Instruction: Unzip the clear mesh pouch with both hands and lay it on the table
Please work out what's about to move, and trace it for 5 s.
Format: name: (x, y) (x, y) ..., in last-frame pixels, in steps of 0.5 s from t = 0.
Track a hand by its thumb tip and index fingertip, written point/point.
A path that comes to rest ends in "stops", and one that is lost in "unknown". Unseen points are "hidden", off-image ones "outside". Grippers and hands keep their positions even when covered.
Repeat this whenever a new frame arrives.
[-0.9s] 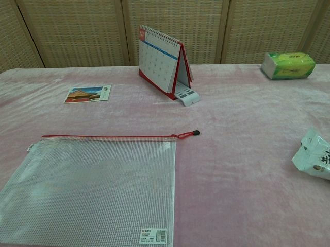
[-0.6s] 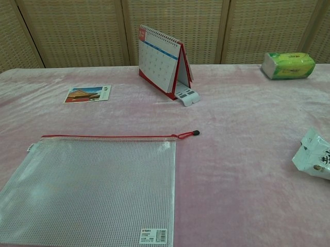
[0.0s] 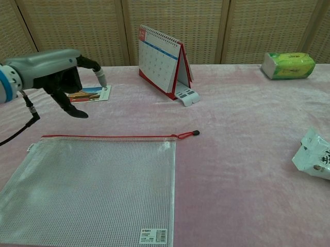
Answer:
clear mesh pouch with red zipper: (91, 191) (91, 191) (91, 191) (90, 191) (90, 191) (90, 191) (90, 191) (98, 184) (115, 163) (126, 150) (133, 146)
left robot hand: (87, 116)/(105, 86) (144, 125)/(153, 109) (170, 132)/(175, 121) (177, 137)/(182, 128) (183, 138)/(187, 131) (185, 139)/(188, 134) (186, 130)/(188, 127) (185, 106)/(186, 102) (177, 64)/(179, 61) (179, 43)/(180, 39) (185, 37)/(187, 33)
right robot hand: outside outside outside outside outside outside outside outside (329, 109)/(310, 87) (258, 106)/(242, 86) (217, 96)/(208, 84)

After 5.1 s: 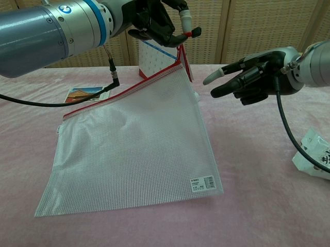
clear mesh pouch with red zipper: (134, 146) (137, 144) (142, 145) (147, 140) (157, 135) (171, 125) (175, 108) (181, 96) (182, 99) (182, 134) (182, 143)
left robot hand: (187, 37)/(188, 32) (189, 35)/(191, 30) (196, 38)/(197, 33) (196, 41)/(197, 37) (179, 46)/(181, 41) (153, 56)/(155, 51) (118, 63)/(121, 59) (84, 69)/(87, 65) (67, 72)/(69, 68) (45, 71)/(51, 28) outside
right robot hand: (212, 94)/(204, 83) (196, 90)/(196, 82) (191, 84)/(194, 76) (193, 80)/(195, 74) (197, 69)/(200, 64) (205, 51)/(208, 47) (222, 41)/(225, 38) (239, 39)/(243, 36) (243, 46)/(247, 41) (260, 62)/(259, 33) outside

